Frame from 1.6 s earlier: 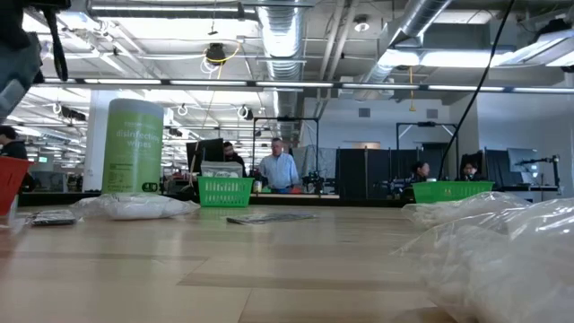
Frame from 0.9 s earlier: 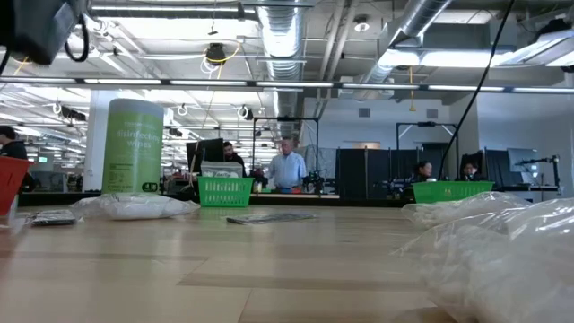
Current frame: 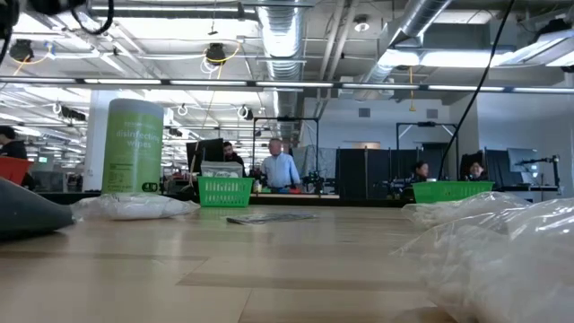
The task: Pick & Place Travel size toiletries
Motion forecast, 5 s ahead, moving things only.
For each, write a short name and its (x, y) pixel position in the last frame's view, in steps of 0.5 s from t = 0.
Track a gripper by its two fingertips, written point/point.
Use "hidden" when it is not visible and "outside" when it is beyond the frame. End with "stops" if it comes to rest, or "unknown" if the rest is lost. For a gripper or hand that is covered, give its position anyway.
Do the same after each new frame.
gray toiletry bottle: (16, 209) (16, 209) (16, 209) (16, 209) (16, 209) (16, 209) (16, 209) (25, 210) (38, 167) (53, 112) hidden
robot's left gripper: outside outside (6, 169)/(6, 169) outside outside outside/(14, 140) outside outside outside (30, 165)/(64, 144) outside

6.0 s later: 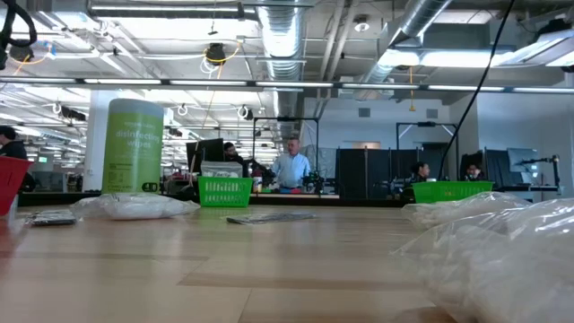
clear bag of white toiletries: (468, 212) (468, 212) (468, 212) (468, 212) (468, 212) (468, 212) (468, 212) (468, 212) (464, 212) (441, 213) (417, 213)
robot's left gripper: outside outside outside outside (81, 3)/(81, 3) (219, 63)/(219, 62) (207, 62)/(207, 62) (192, 20)/(192, 20) (197, 13)/(197, 13) (193, 4)/(193, 4) outside
robot's right gripper: outside outside outside outside outside outside (499, 66)/(499, 66) outside outside (455, 212)/(455, 212) (400, 174)/(400, 174)

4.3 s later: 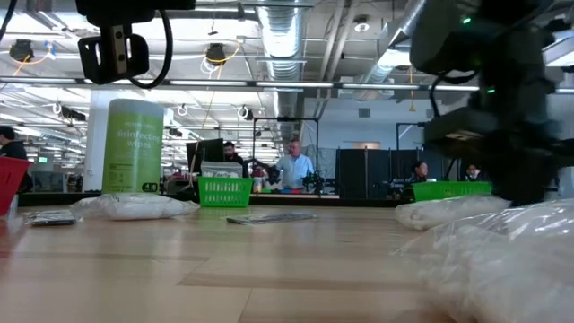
clear bag of white toiletries: (457, 214) (417, 213) (417, 213) (404, 214) (404, 214) (404, 214) (397, 208) (327, 96) hidden hidden hidden
robot's left gripper: (195, 6)/(195, 6) (193, 4)/(193, 4) outside outside outside outside outside outside outside outside outside
robot's right gripper: (517, 231)/(517, 231) (392, 176)/(392, 176) (436, 203)/(436, 204) (448, 197)/(460, 206) (403, 179)/(428, 198) (380, 193)/(416, 223) (389, 208)/(396, 215) (312, 61)/(313, 64) outside outside outside

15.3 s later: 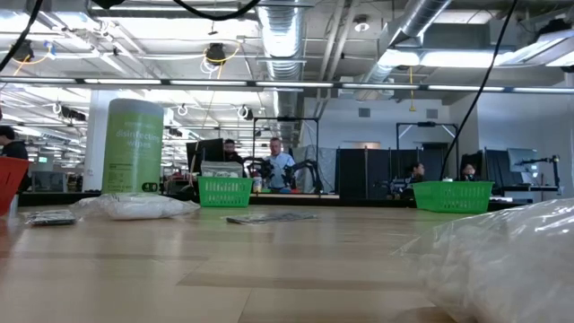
clear bag of white toiletries: hidden hidden (250, 18) (233, 125) (224, 151) (223, 166) (225, 175) (226, 179) stops
robot's left gripper: outside outside (232, 9)/(232, 9) (229, 108)/(229, 108) (227, 141)/(227, 141) (218, 159)/(218, 159) (228, 157)/(229, 157) (228, 157)/(229, 157) (239, 119)/(243, 118) (274, 71)/(277, 66) (260, 54)/(260, 54)

